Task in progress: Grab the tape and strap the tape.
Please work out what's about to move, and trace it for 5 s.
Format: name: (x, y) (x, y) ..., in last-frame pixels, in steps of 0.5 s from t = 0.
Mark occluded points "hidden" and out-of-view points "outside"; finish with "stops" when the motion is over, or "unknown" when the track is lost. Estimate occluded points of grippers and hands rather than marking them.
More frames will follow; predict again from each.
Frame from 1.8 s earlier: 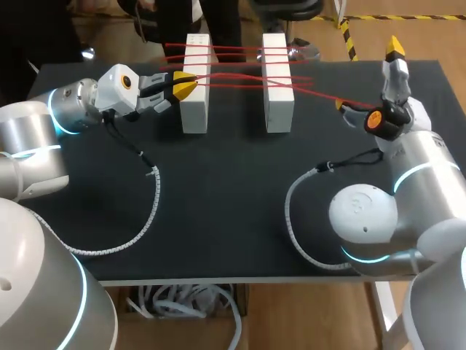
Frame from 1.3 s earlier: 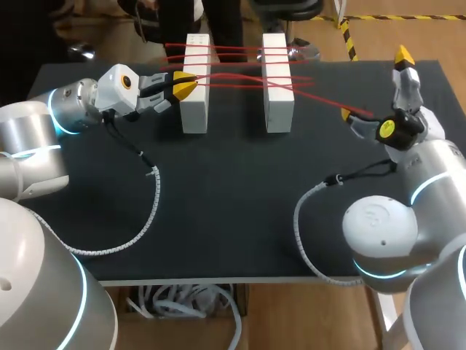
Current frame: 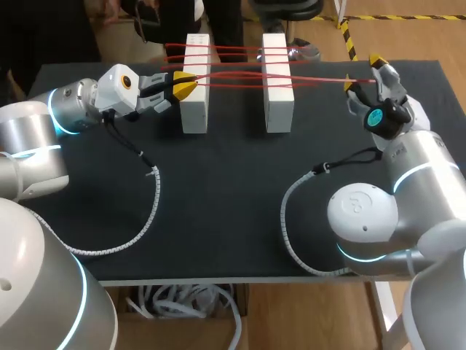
red zip tie: (282, 77) (284, 80) (286, 83) (288, 84) (288, 85) (285, 83) (284, 83) (283, 75) (284, 71) (285, 67) (285, 66)
robot's right gripper: (362, 69) (363, 75) (366, 80) (370, 84) (369, 87) (363, 87) (356, 86) (354, 85) (354, 77) stops

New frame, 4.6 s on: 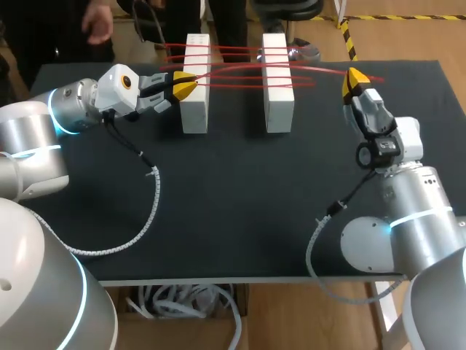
red zip tie: (285, 66) (286, 66) (287, 65) (287, 63) (286, 63) (285, 63) (284, 59) (281, 52) (279, 48) (277, 40) (278, 36)
robot's left gripper: (191, 79) (191, 79) (191, 79) (191, 79) (191, 79) (191, 79) (190, 80) (196, 76) (187, 75) (187, 61) (188, 55)

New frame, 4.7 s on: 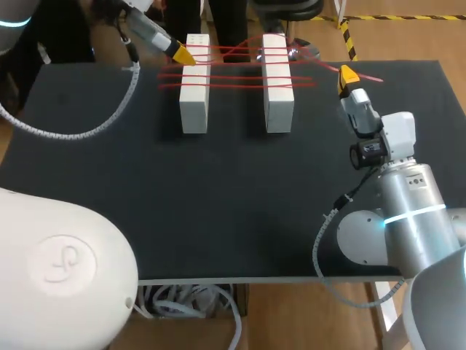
red zip tie: (277, 36) (278, 36) (280, 35) (284, 31) (285, 41) (286, 50) (286, 62) (285, 77) (281, 85) stops
robot's left gripper: (189, 58) (187, 53) (191, 48) (195, 44) (198, 43) (199, 45) (194, 49) (190, 39) (199, 27) (213, 18) (216, 18)

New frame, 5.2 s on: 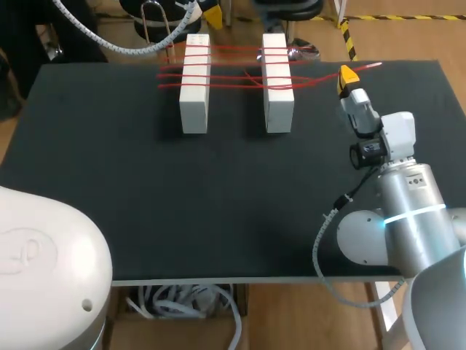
red zip tie: (280, 88) (278, 92) (285, 82) (291, 75) (297, 73) (297, 76) (295, 79) (292, 80) (287, 81) (282, 81) (278, 81)
robot's right gripper: (344, 74) (338, 74) (342, 58) (351, 42) (359, 36) (351, 39) (351, 37) (344, 39) (324, 32) (314, 30) (306, 30)

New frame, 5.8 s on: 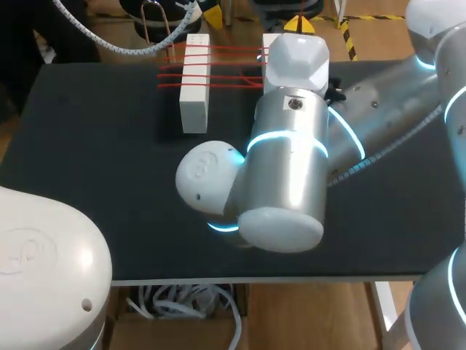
red zip tie: (272, 82) (274, 80) (277, 79) (280, 74) (281, 71) (282, 66) (284, 61) (287, 56) (289, 54) (291, 54) (295, 51)
robot's right gripper: (301, 25) (310, 28) (310, 32) (316, 24) (319, 20) (318, 14) (311, 2) (314, 1) stops

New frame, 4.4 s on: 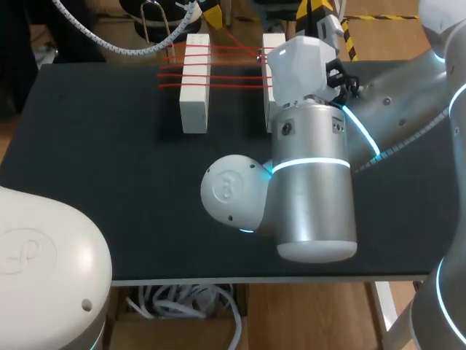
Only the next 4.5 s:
red zip tie: (291, 54) (295, 52) (299, 50) (305, 47) (309, 45) (310, 42) (310, 37) (308, 36) (301, 39) (295, 42)
robot's right gripper: outside outside outside (329, 0) (328, 4) (325, 2) outside outside outside (281, 2)

